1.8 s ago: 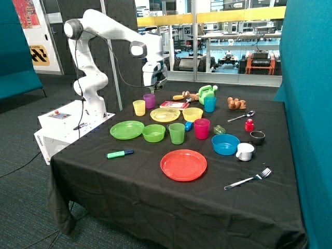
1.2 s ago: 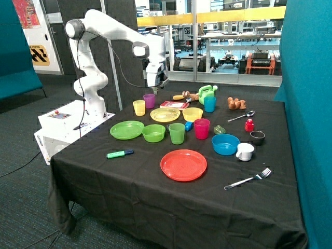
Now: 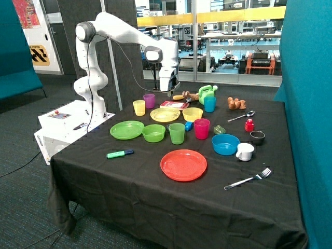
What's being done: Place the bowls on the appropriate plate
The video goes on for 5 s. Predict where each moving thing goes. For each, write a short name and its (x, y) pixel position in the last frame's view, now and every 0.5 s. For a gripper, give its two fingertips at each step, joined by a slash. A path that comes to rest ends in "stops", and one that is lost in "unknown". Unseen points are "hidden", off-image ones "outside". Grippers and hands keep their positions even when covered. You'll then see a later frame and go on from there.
gripper: (170, 96)/(172, 95) (176, 97)/(177, 95) (182, 98)/(183, 96) (184, 101)/(185, 99) (187, 104)/(187, 102) (190, 106)/(190, 104) (191, 108)/(191, 105) (192, 109)/(192, 106) (193, 111)/(193, 108) stops

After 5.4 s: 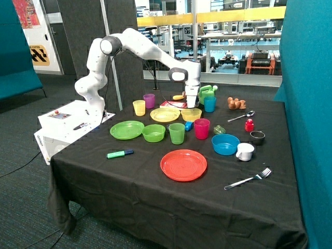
yellow bowl: (191, 114) (191, 113) (190, 108) (185, 101) (177, 97) (170, 98) (166, 102) (164, 107) (165, 109) stops
gripper: (192, 110)/(192, 110) (192, 108)/(192, 108) (190, 101)/(190, 101) (186, 94)/(186, 94) (178, 91)/(178, 91) (170, 92)/(170, 92) (167, 95)/(167, 95) (165, 101)/(165, 101) (167, 104)/(167, 104) stops

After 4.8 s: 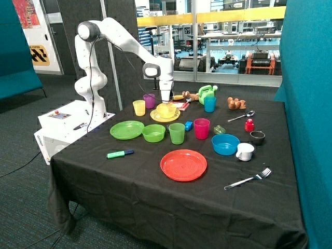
gripper: (168, 105)/(168, 105) (167, 104)/(167, 104) (166, 104)/(166, 102) (167, 101)/(167, 98) (167, 102)/(168, 99) (166, 105)/(168, 102) (162, 106)/(165, 104) (157, 110)/(160, 108) (152, 115)/(156, 113) (152, 119)/(156, 116) (153, 122)/(157, 119)

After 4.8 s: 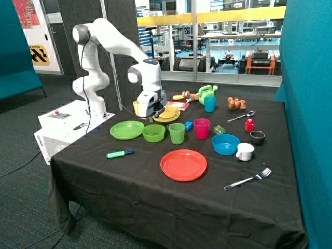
green bowl: (154, 133) (154, 133) (154, 133) (154, 133) (154, 133) (154, 133) (154, 132) (155, 131) (156, 127) (156, 123) (154, 117)
gripper: (153, 121)/(156, 118) (154, 124)/(158, 121) (157, 125)/(160, 122) (157, 127)/(161, 124) (158, 128)/(161, 125) (159, 127)/(160, 127) (159, 127)/(160, 127) (160, 125)/(161, 125) (161, 122)/(161, 122) (162, 116)/(162, 115) (159, 110)/(159, 110)

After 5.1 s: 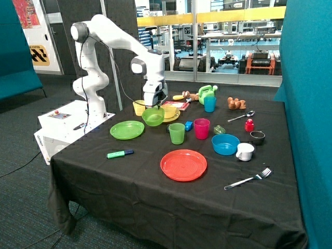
green bowl: (153, 116) (146, 115) (139, 115) (130, 118) (128, 123) (127, 125) stops
gripper: (158, 109)/(158, 109) (151, 108)/(151, 108) (143, 108)/(144, 108) (136, 111)/(136, 111) (133, 116)/(133, 116) (133, 118)/(133, 118) (132, 119)/(133, 118) (131, 120)/(133, 118) (130, 119)/(136, 115) (132, 115)/(138, 110) (133, 112)/(138, 108)

